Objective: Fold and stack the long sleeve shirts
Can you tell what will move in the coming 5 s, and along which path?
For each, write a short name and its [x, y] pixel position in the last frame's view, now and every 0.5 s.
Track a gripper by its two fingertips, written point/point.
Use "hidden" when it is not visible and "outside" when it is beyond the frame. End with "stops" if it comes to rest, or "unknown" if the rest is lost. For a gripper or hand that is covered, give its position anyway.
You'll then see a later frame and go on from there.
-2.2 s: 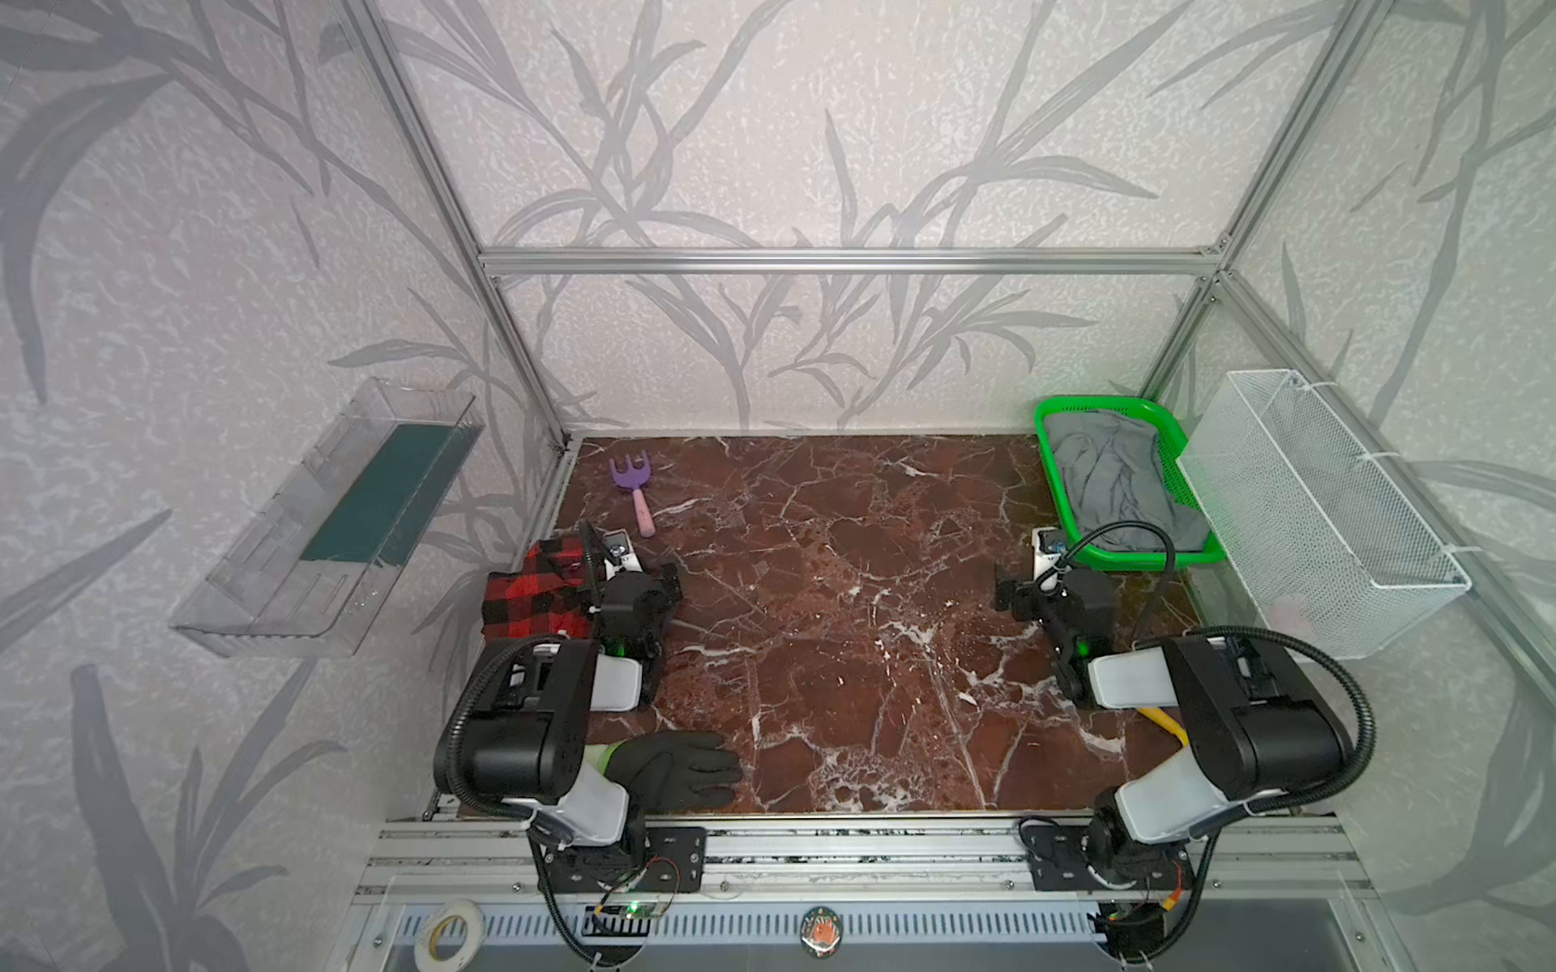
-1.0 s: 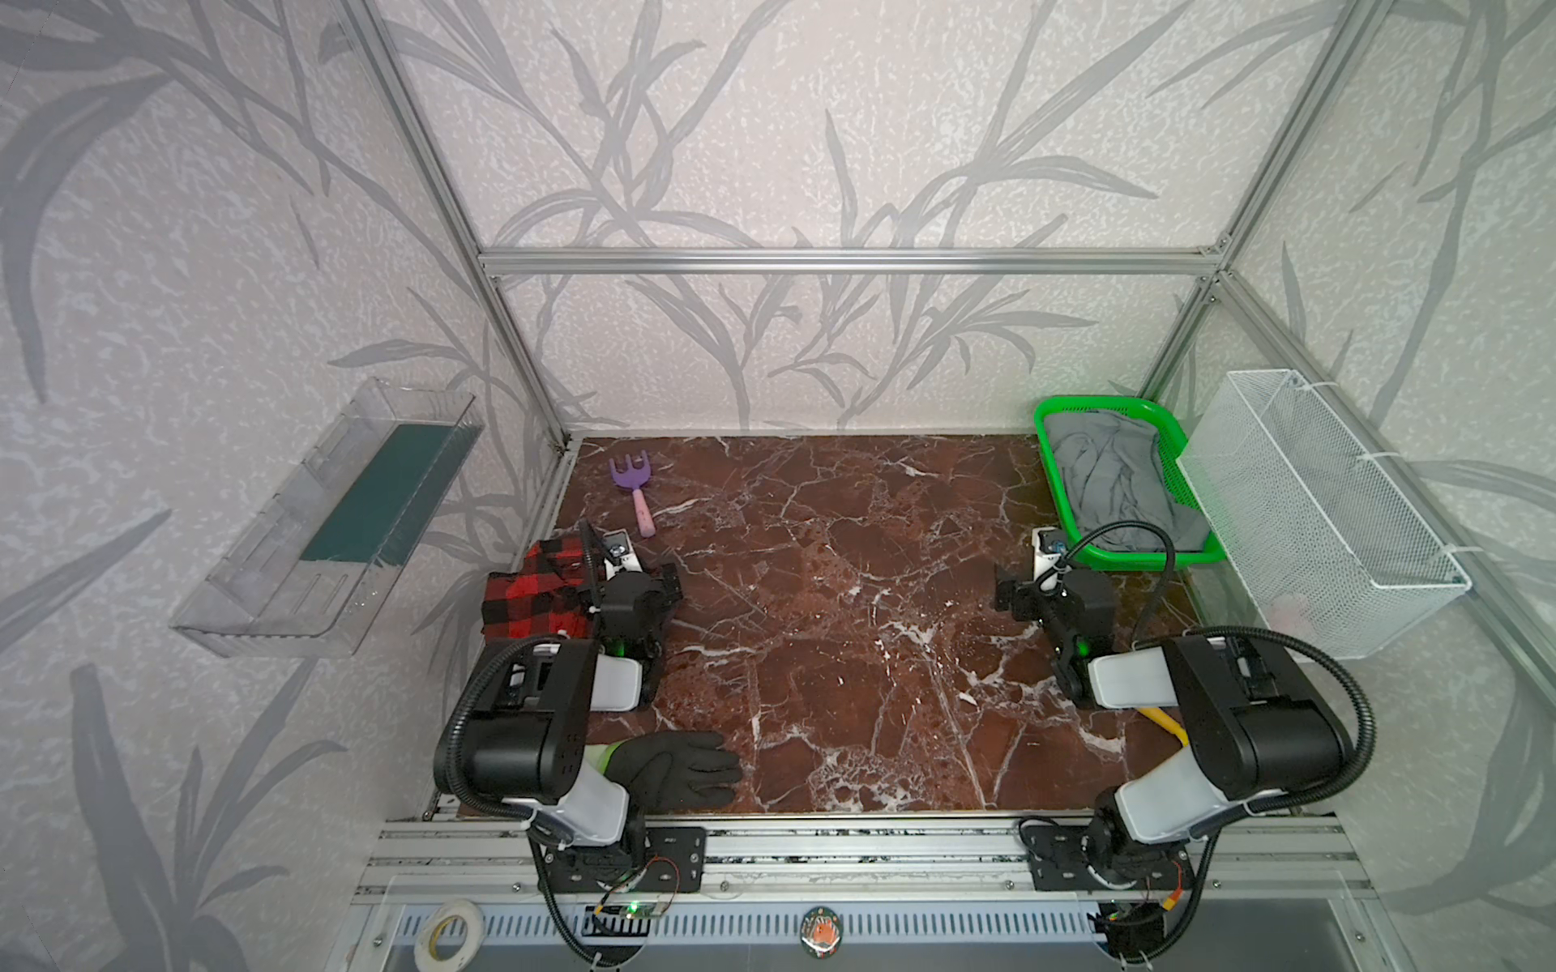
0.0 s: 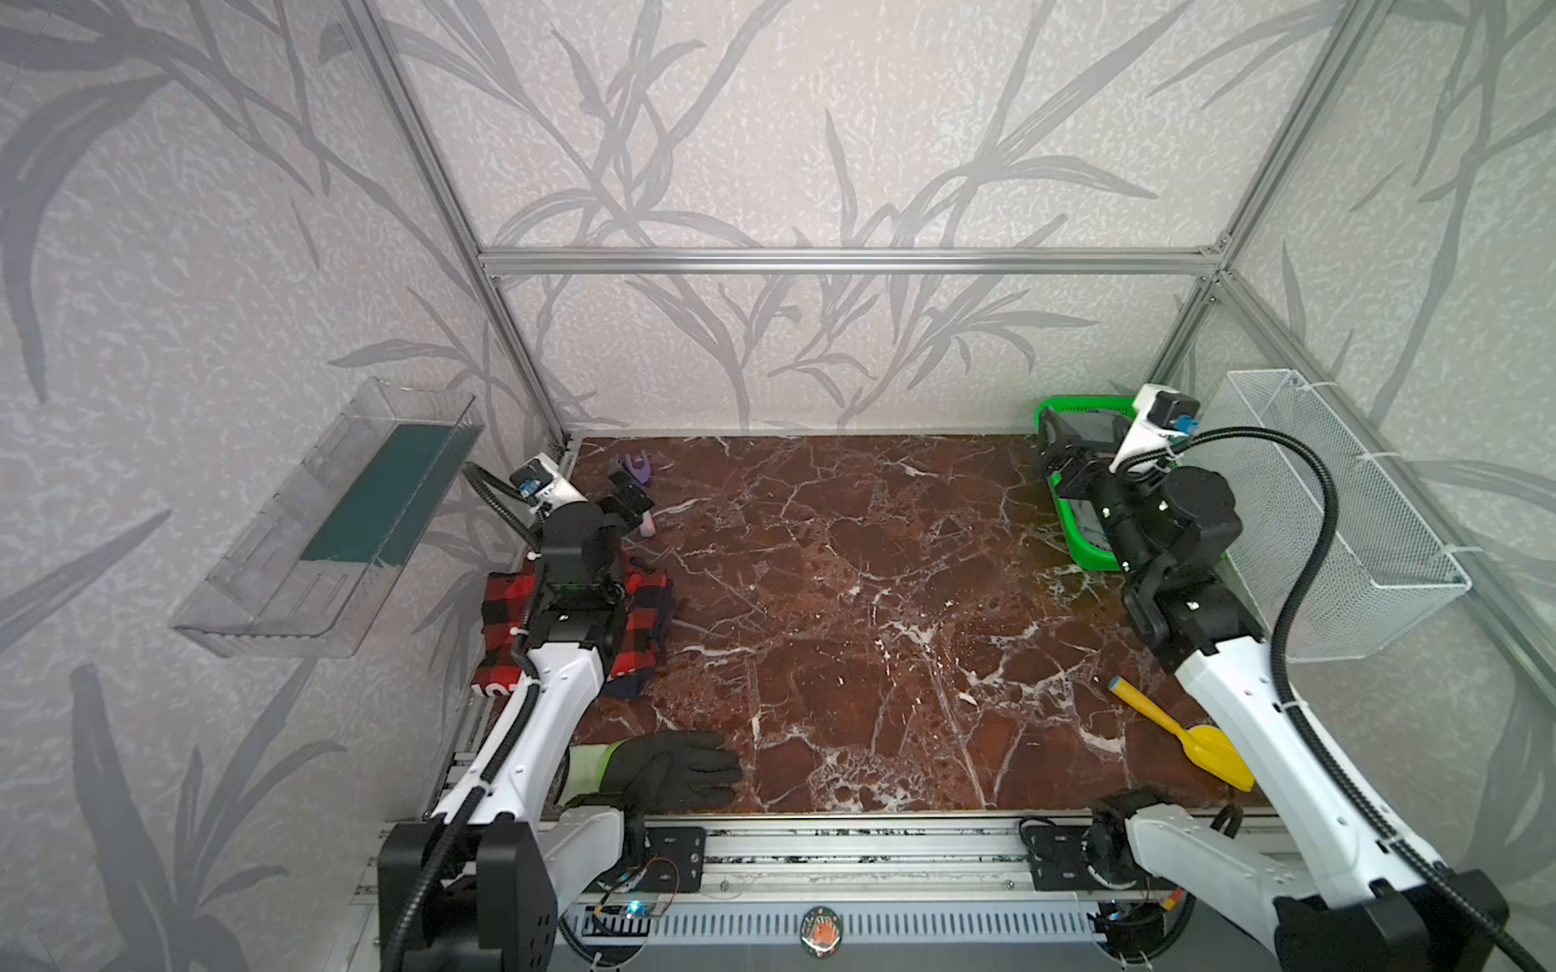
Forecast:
grey long sleeve shirt: [1121, 479] [1121, 479] [1121, 479] [1121, 479] [1117, 480] [1091, 484] [1047, 486] [1045, 486] [1034, 476] [971, 451] [870, 473]
green plastic basket: [1126, 484] [1126, 484] [1126, 484] [1126, 484] [1122, 484] [1097, 485] [1049, 491] stops
robot's left gripper: [567, 496]/[619, 462] [610, 517]/[650, 480] [635, 564]/[687, 534] [642, 582]/[698, 559] [644, 584]/[701, 562] [644, 586]/[701, 564] [641, 586]/[699, 564] [641, 586]/[698, 564] [653, 584]/[710, 566] [678, 553]/[729, 555] [694, 531]/[737, 568]
robot's right gripper: [1047, 411]/[1114, 420] [1031, 393]/[1095, 417] [1042, 422]/[1103, 431] [1079, 446]/[1133, 457] [1069, 477]/[1121, 488] [1043, 489]/[1092, 500] [985, 502]/[1035, 508] [997, 517]/[1019, 519] [1019, 481]/[1021, 481] [996, 350]/[998, 350] [924, 335]/[925, 335]

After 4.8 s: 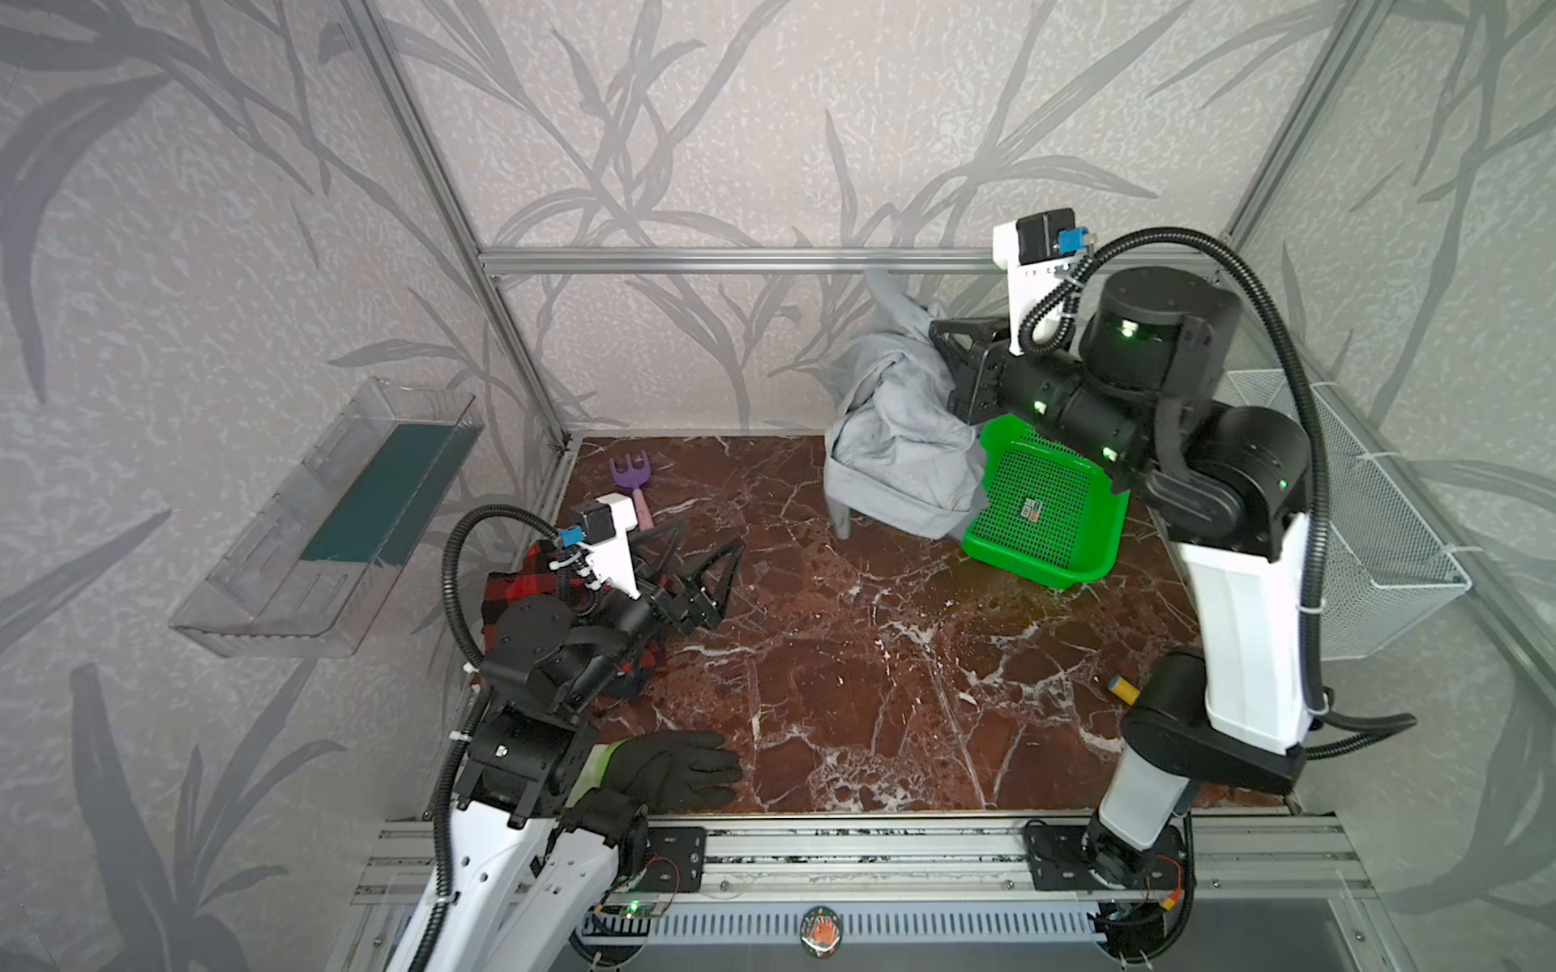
grey long sleeve shirt: [902, 435] [822, 530] [805, 552] [829, 572] [827, 586] [804, 582] [778, 573] [777, 586] [779, 595] stops
green plastic basket: [1045, 498] [1040, 501] [1050, 488] [1053, 493] [1053, 491] [1053, 491] [1056, 490] [1072, 484] [1085, 478] stops
robot's left gripper: [686, 532]/[734, 557] [694, 549]/[722, 604] [719, 528]/[768, 559] [767, 555]/[824, 597] [794, 569]/[795, 570] [766, 561]/[766, 561] [753, 537]/[753, 537] [750, 549]/[750, 549] [760, 558]/[760, 558] [792, 553]/[792, 553] [780, 547]/[780, 547]
robot's right gripper: [936, 326]/[938, 326] [849, 383]/[851, 382] [800, 493]/[802, 493] [817, 496]/[818, 495] [813, 523]/[815, 522] [851, 512]/[870, 508] [884, 518]/[910, 526] [915, 520]/[938, 531] [998, 541]/[1021, 557] [954, 528]/[985, 546] [863, 589]/[884, 599]

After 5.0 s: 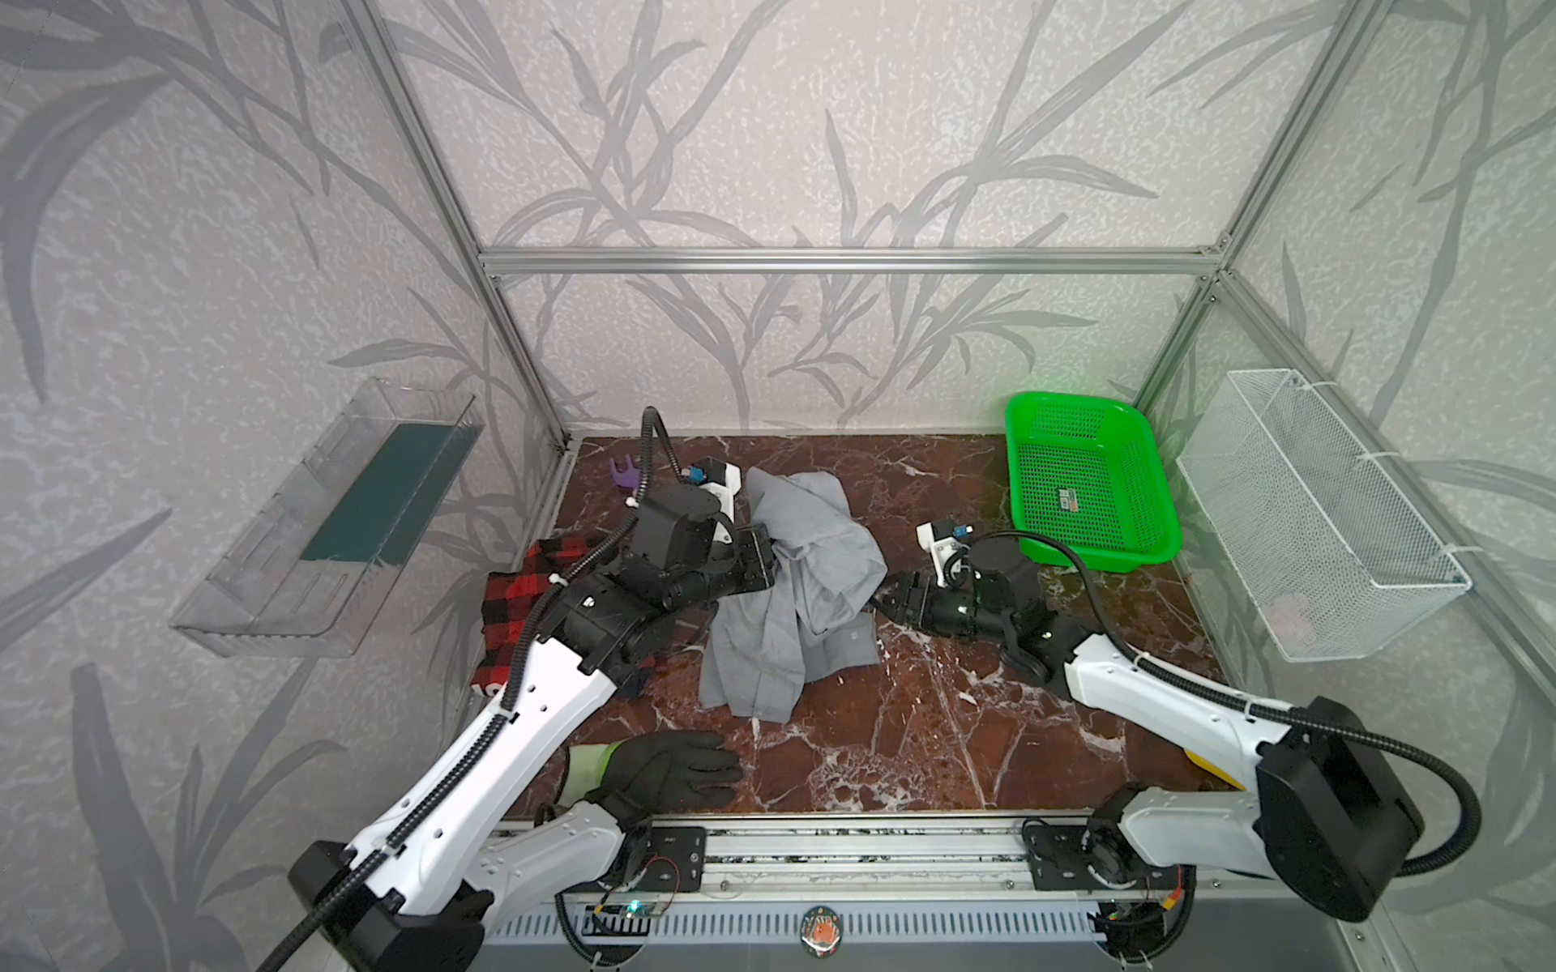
grey long sleeve shirt: [790, 590] [780, 605] [812, 576] [812, 574] [810, 575] [817, 595] [854, 594] [925, 565] [954, 586] [976, 600] [980, 607]
robot's left gripper: [780, 547]/[780, 547] [794, 545]/[794, 545] [815, 514]/[815, 514] [815, 512]/[815, 512] [810, 517]/[810, 517] [808, 528]/[824, 519] [742, 572]/[790, 573] [749, 594]/[799, 615] [753, 592]/[802, 633] [734, 594]/[787, 629] [747, 618]/[793, 651]
robot's right gripper: [863, 589]/[884, 599] [852, 618]/[878, 611] [805, 664]/[832, 648] [820, 669]/[849, 648] [815, 659]/[821, 653] [903, 584]/[904, 583] [984, 491]/[986, 490] [1074, 376]/[1076, 376] [1067, 390]/[1069, 389] [1116, 432]/[1118, 431] [1121, 449]/[1122, 447]

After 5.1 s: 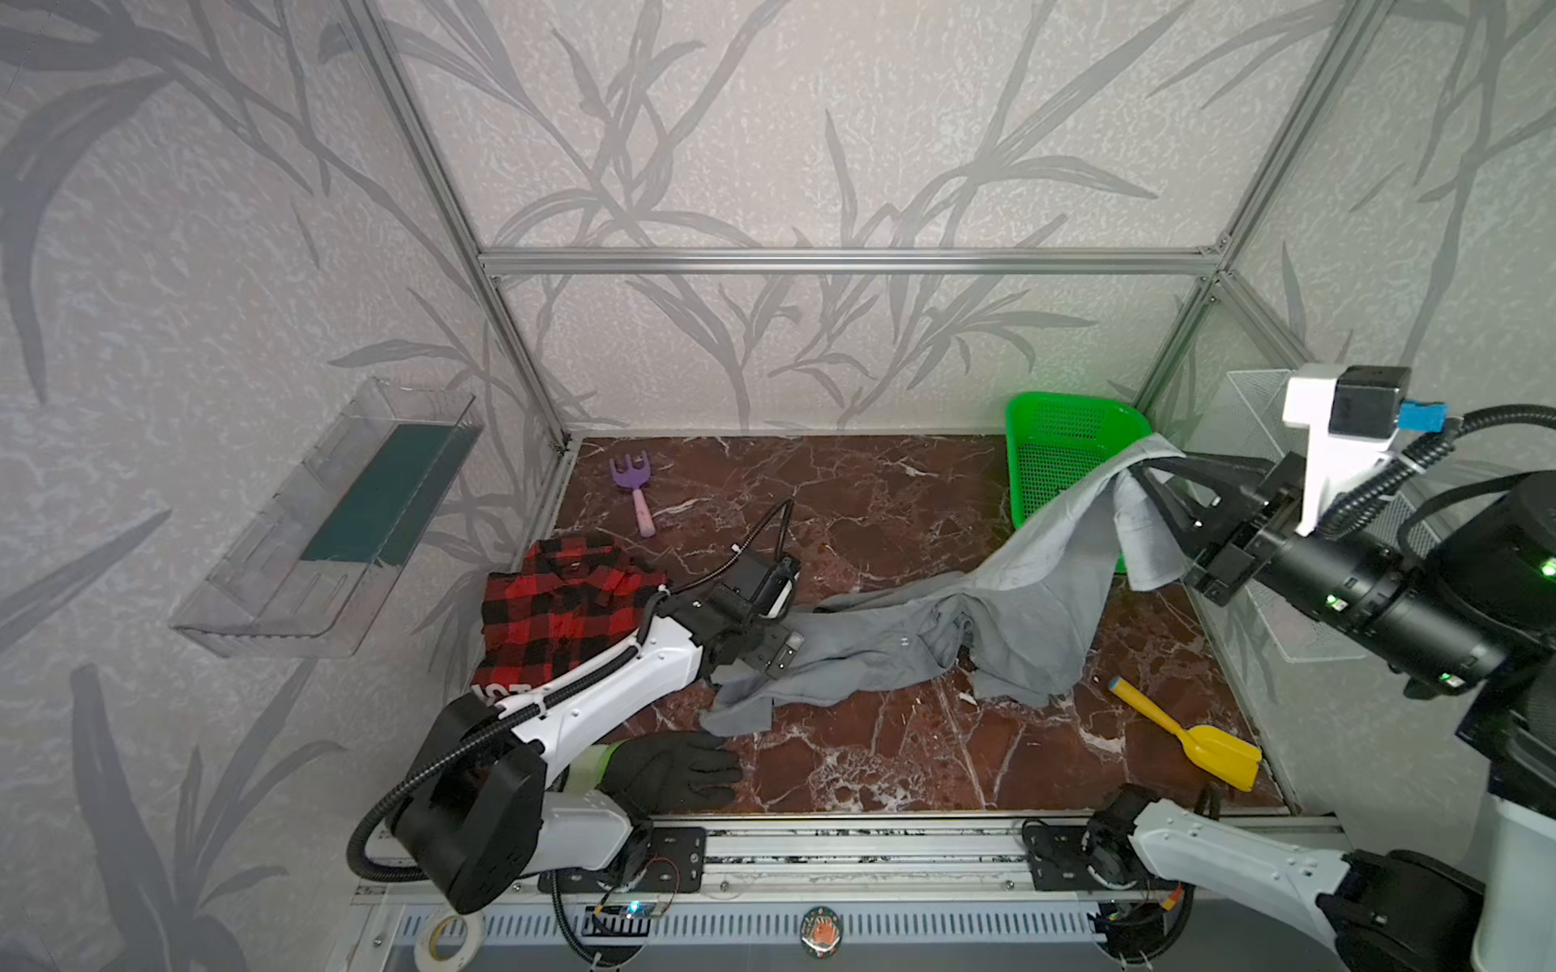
grey long sleeve shirt: [980, 607] [977, 607] [971, 608] [960, 610] [938, 530] [914, 429] [945, 424] [923, 545] [862, 651] [836, 697] [836, 697]
robot's left gripper: [738, 608]/[788, 642] [712, 600]/[765, 622] [737, 634]/[762, 643] [745, 620]/[746, 620] [749, 433]/[749, 433] [770, 290]/[770, 290] [741, 301]/[741, 301] [709, 560]/[709, 560] [694, 635]/[704, 637] [658, 610]/[682, 618] [697, 614]/[726, 620]
robot's right gripper: [1121, 451]/[1123, 450] [1112, 456]/[1114, 455] [1123, 461]/[1124, 460] [1125, 452]/[1126, 451] [1064, 292]/[1065, 293] [1153, 158]/[1153, 159] [1271, 103]/[1271, 104] [1150, 417]/[1150, 418] [1059, 632]/[1061, 633] [1047, 638]/[1071, 645] [889, 622]/[912, 622]

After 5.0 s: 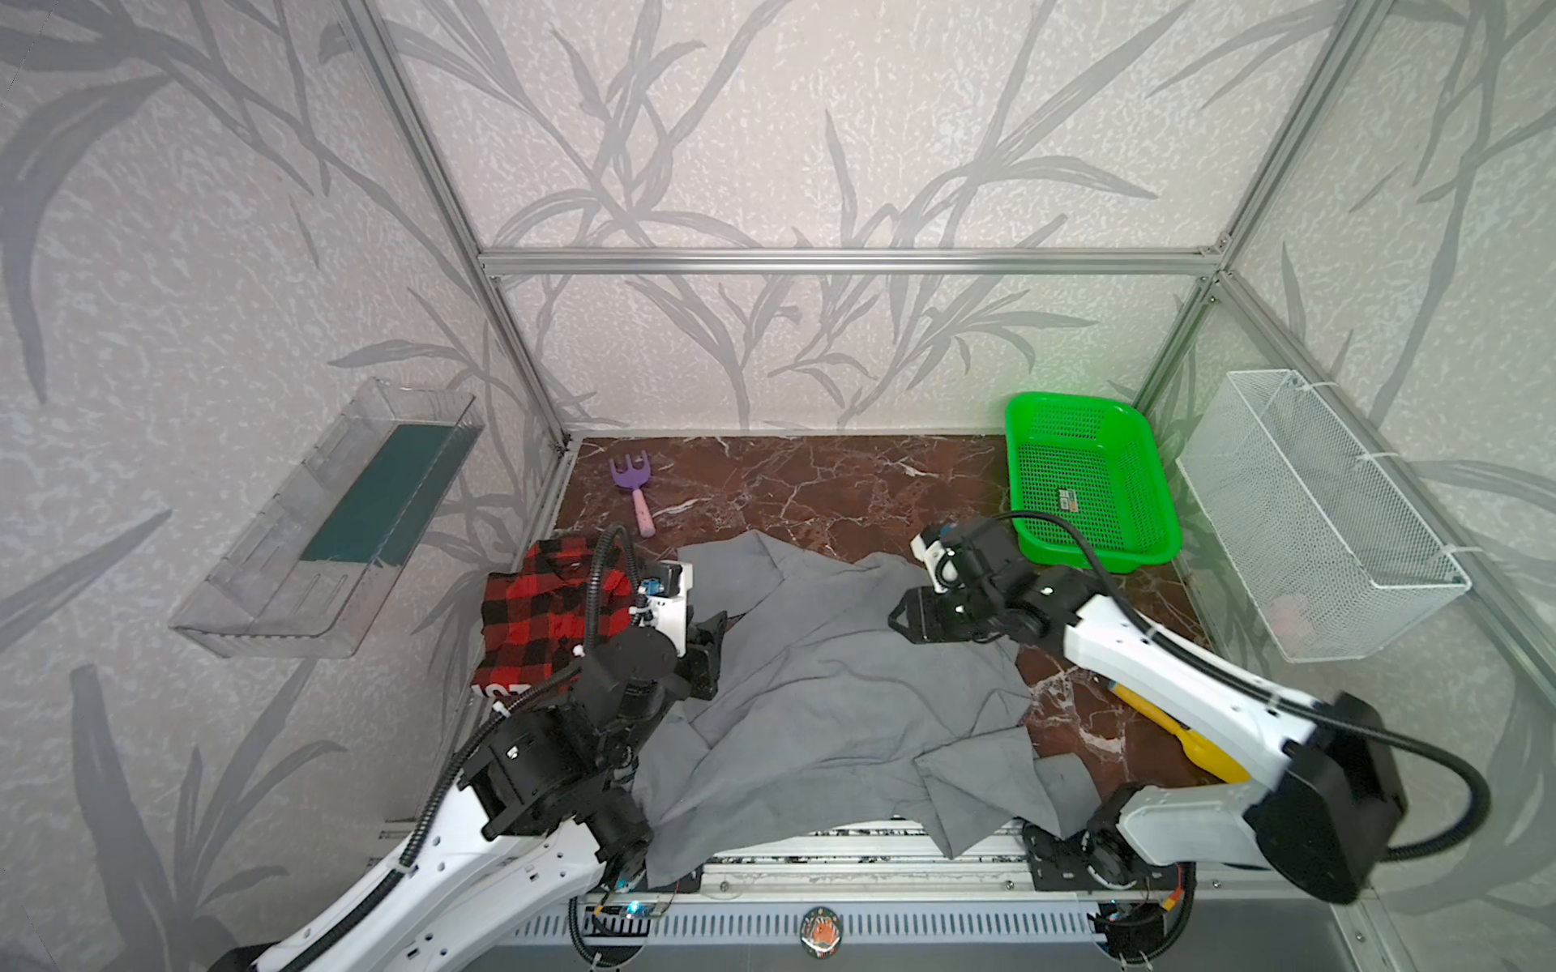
grey long sleeve shirt: [836, 697] [839, 697] [859, 690] [875, 685] [875, 685] [875, 685] [875, 681] [875, 680] [875, 680] [878, 663] [886, 642]
robot's left gripper: [697, 614]/[726, 620] [698, 609]/[729, 614] [724, 594]/[756, 601] [718, 585]/[750, 591] [696, 595]/[729, 599] [691, 607]/[723, 609] stops
robot's right gripper: [889, 622]/[912, 622] [853, 621]/[874, 622] [945, 579]/[965, 589] [870, 568]/[903, 566] [867, 588]/[901, 584] [890, 593]/[891, 593] [890, 543]/[926, 541] [895, 568]/[940, 559] [907, 571]/[917, 569] [911, 514]/[913, 514] [963, 474]/[965, 474]

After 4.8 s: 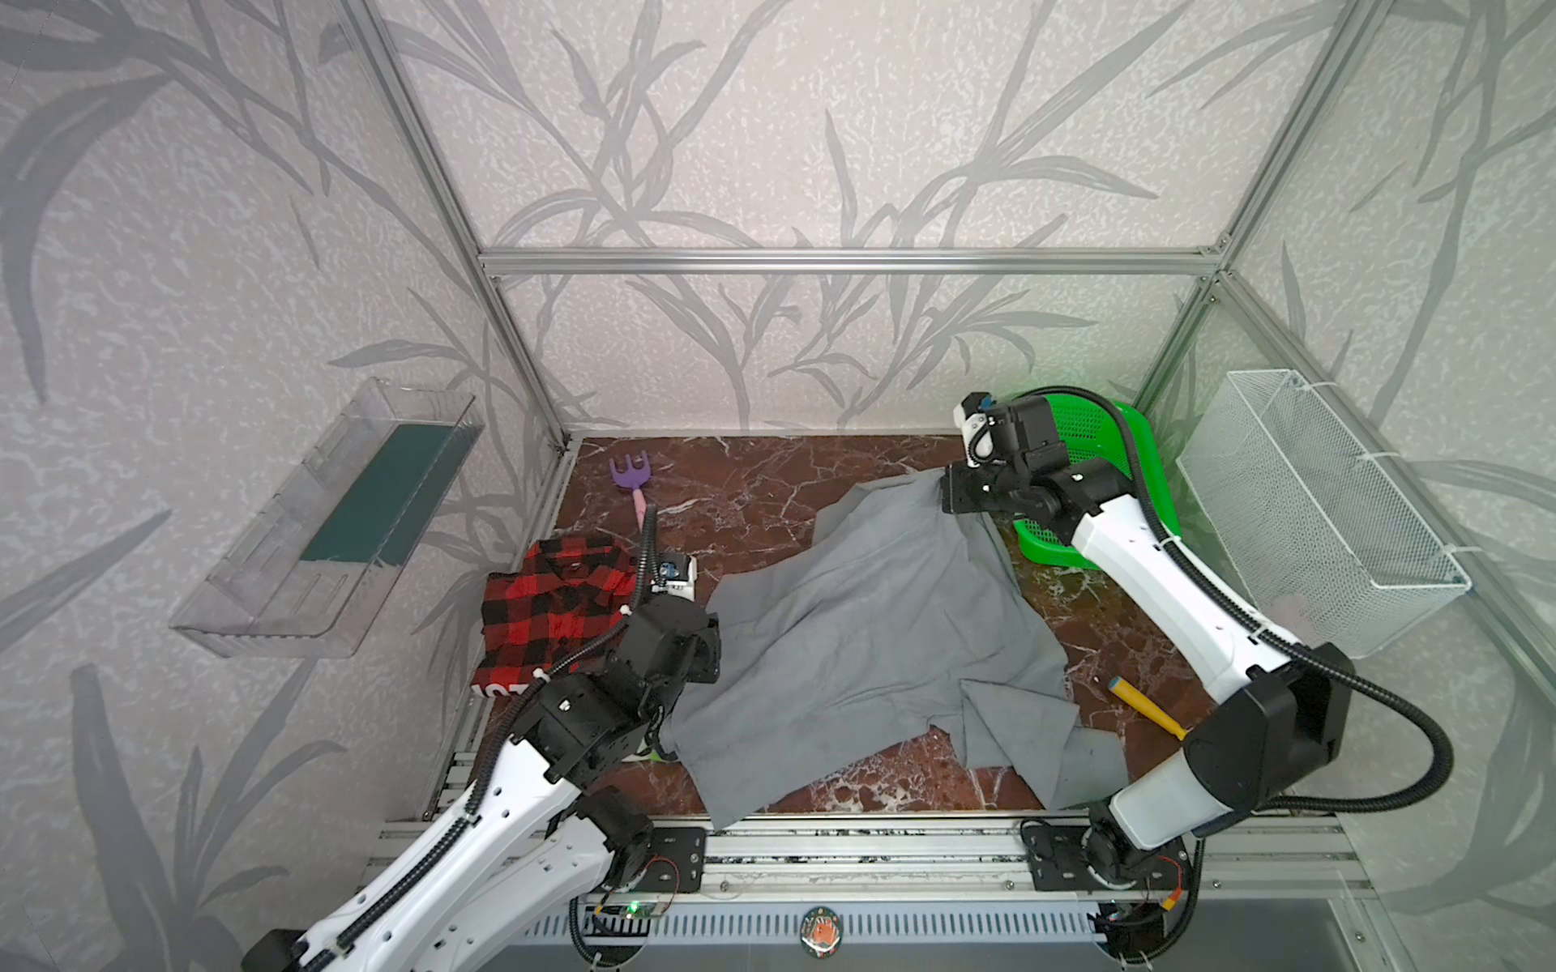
grey long sleeve shirt: [880, 644] [897, 639] [914, 634] [913, 632] [911, 634] [901, 639] stops
black glove with green cuff: [695, 729] [703, 714] [717, 702] [717, 702] [717, 702] [712, 725] [705, 751] stops
robot's left gripper: [685, 616]/[716, 618] [686, 625]/[717, 625] [684, 657]/[713, 649] [711, 634]/[741, 627] [757, 596]/[785, 590] [733, 619]/[760, 610] [713, 636]/[741, 626] [724, 618]/[751, 610] [702, 585]/[745, 573] [694, 609]/[731, 600] [714, 604]/[715, 604]
robot's right gripper: [944, 482]/[946, 482] [981, 481]/[983, 481] [1019, 486]/[1021, 487] [972, 499]/[1005, 506] [912, 623]/[940, 621] [885, 682]/[909, 678] [854, 725]/[877, 716] [850, 702]/[879, 691] [852, 691]/[880, 680] [852, 685]/[880, 674] [864, 676]/[893, 667]

